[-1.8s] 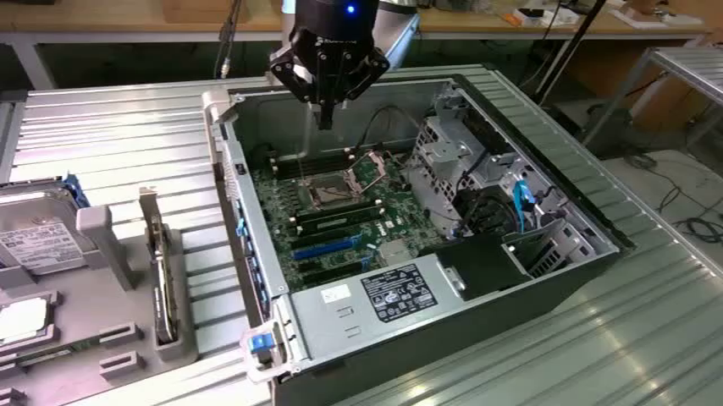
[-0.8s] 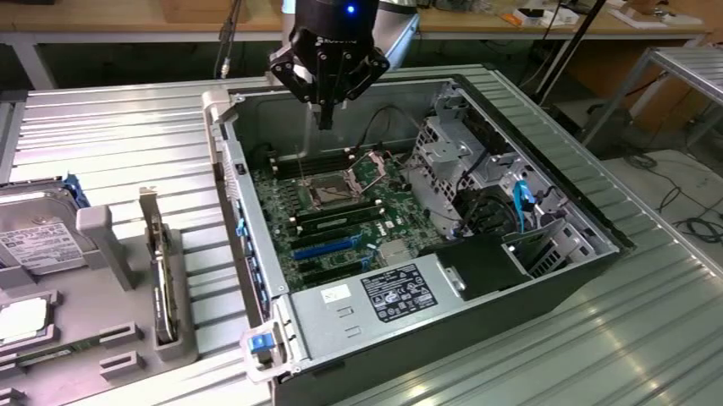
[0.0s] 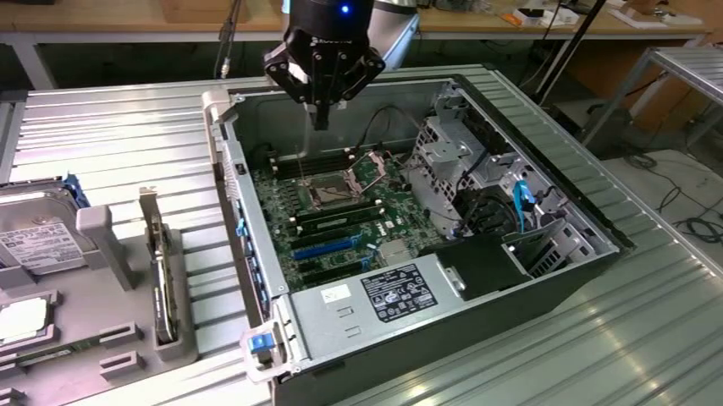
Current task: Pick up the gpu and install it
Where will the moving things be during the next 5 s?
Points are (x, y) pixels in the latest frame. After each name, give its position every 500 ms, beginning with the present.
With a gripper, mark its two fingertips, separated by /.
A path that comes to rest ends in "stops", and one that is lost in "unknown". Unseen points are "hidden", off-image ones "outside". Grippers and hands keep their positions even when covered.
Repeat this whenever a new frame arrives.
gripper: (319, 124)/(318, 124) (308, 125)/(307, 125) (297, 126)/(297, 126) (285, 128)/(284, 128) (270, 129)/(270, 129) (259, 131)/(259, 131) (245, 132)/(244, 132) (229, 134)/(229, 134) (214, 136)/(214, 136) (199, 138)/(198, 138) (175, 141)/(174, 141)

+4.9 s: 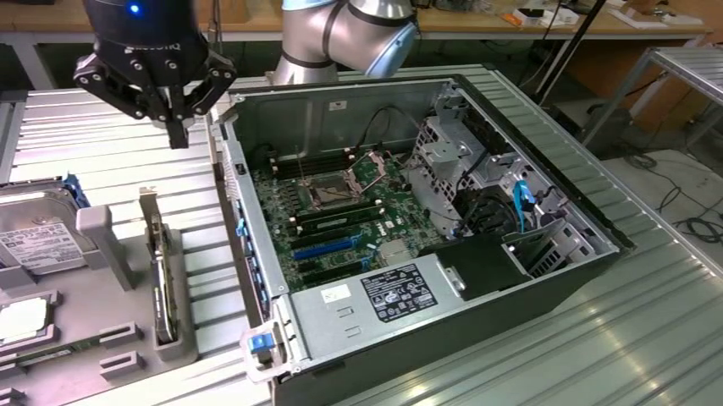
gripper: (178, 141)/(178, 141) (163, 143)/(162, 143) (145, 145)/(144, 145) (130, 147)/(129, 147) (130, 147)/(129, 147) (130, 147)/(129, 147) (141, 146)/(118, 148) (153, 144)/(103, 148) (157, 143)/(99, 148) (158, 149)/(102, 154) (160, 155)/(104, 160)

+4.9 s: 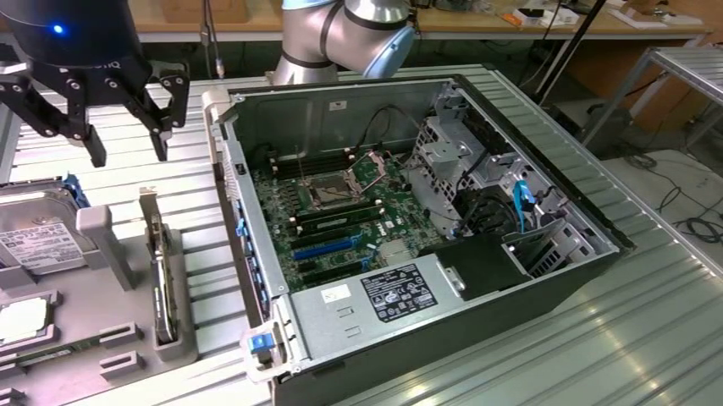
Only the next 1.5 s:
gripper: (159, 154)/(103, 159) (162, 163)/(107, 168) (163, 168)/(109, 174) (167, 180)/(114, 186)

